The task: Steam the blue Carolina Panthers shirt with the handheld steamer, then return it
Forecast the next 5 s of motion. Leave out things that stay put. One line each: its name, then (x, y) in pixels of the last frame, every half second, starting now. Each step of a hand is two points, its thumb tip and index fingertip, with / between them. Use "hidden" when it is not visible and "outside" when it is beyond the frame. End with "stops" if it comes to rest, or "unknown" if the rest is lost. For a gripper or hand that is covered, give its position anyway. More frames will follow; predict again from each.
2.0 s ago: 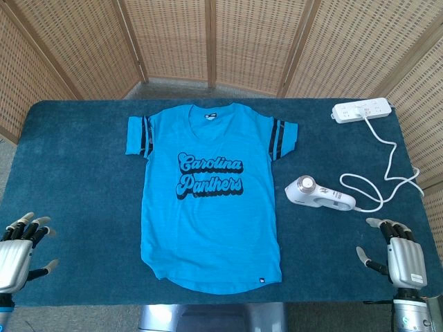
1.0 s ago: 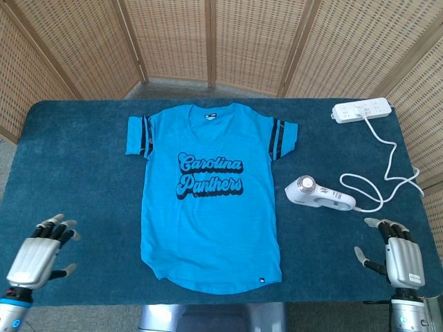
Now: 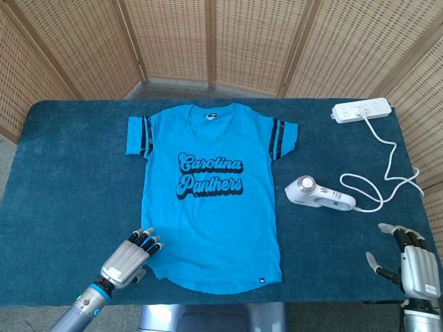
left hand: (145, 271)/(161, 247) (153, 274)/(172, 248) (155, 273)/(170, 255) stops
right hand: (368, 253)/(379, 225) (375, 254)/(388, 226) (377, 255)/(390, 227) (357, 245)/(366, 216) (329, 224)/(338, 187) (324, 211)/(334, 169) (323, 207)/(333, 167) (326, 205)/(335, 165) (334, 207)/(341, 164) (340, 203)/(344, 174) (335, 202)/(337, 180)

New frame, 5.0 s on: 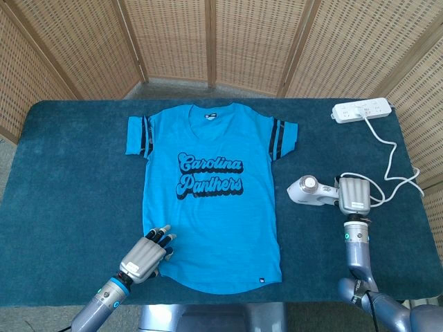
white handheld steamer: (319, 193) (316, 193) (314, 192) (287, 200) (260, 212) (243, 218) (236, 219) (254, 215) (235, 219) (228, 219) (242, 203)
right hand: (335, 202)/(337, 180) (326, 203)/(330, 181) (325, 203)/(330, 182) (300, 208)/(303, 184) (273, 219)/(273, 194) (257, 224)/(254, 200) (248, 226)/(246, 203) (266, 223)/(264, 199) (247, 226)/(244, 203) (240, 226)/(236, 203) (253, 210)/(251, 187)

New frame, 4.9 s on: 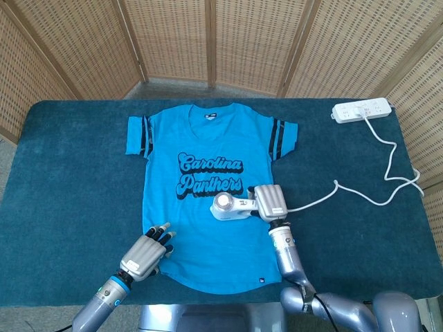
white handheld steamer: (239, 207) (250, 190) (242, 196) (236, 216) (237, 226) (236, 218) (238, 209) (244, 199) (246, 193) (244, 199) (238, 214)
right hand: (251, 213)/(249, 190) (259, 198)/(258, 175) (252, 204)/(251, 182) (246, 223)/(243, 201) (249, 231)/(246, 207) (249, 218)/(246, 196) (251, 208)/(249, 185) (256, 198)/(256, 176) (258, 194)/(258, 172) (254, 207)/(251, 185) (248, 221)/(244, 200)

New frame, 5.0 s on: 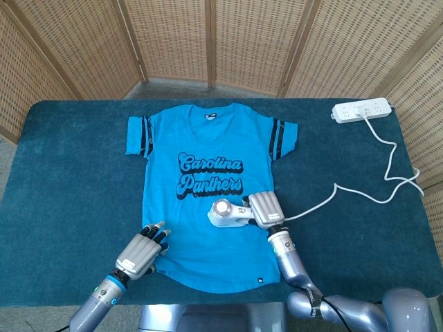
white handheld steamer: (238, 214) (236, 212) (239, 198) (245, 188) (246, 191) (245, 204) (241, 218) (228, 224) (235, 223) (241, 221) (232, 224)
right hand: (248, 221)/(244, 200) (248, 218)/(243, 195) (251, 202)/(249, 178) (255, 193)/(256, 169) (254, 199)/(254, 177) (253, 213)/(252, 191) (251, 227)/(248, 205) (239, 233)/(234, 211) (247, 229)/(242, 207) (254, 226)/(248, 204) (243, 229)/(237, 208)

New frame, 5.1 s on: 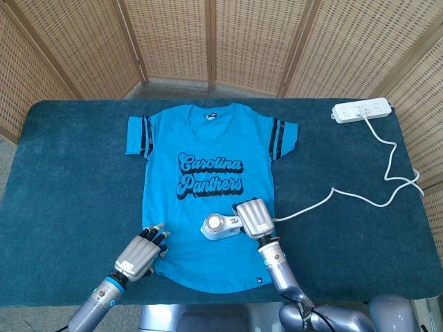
white handheld steamer: (230, 225) (251, 218) (277, 206) (305, 194) (316, 194) (316, 198) stops
left hand: (153, 269)/(165, 254) (154, 269)/(165, 254) (154, 269)/(166, 254) (154, 269)/(165, 254) (154, 269)/(166, 254) (154, 269)/(166, 254) (154, 269)/(166, 254) (152, 272)/(165, 255) (143, 282)/(157, 256) (125, 276)/(140, 242) (84, 261)/(91, 223)
right hand: (240, 230)/(234, 208) (266, 222)/(261, 200) (290, 210)/(288, 187) (317, 199)/(318, 175) (329, 199)/(331, 175) (328, 206)/(325, 175) (326, 211)/(324, 173) (326, 213)/(328, 178) (332, 218)/(335, 182) (337, 221)/(341, 185) (345, 224)/(350, 192)

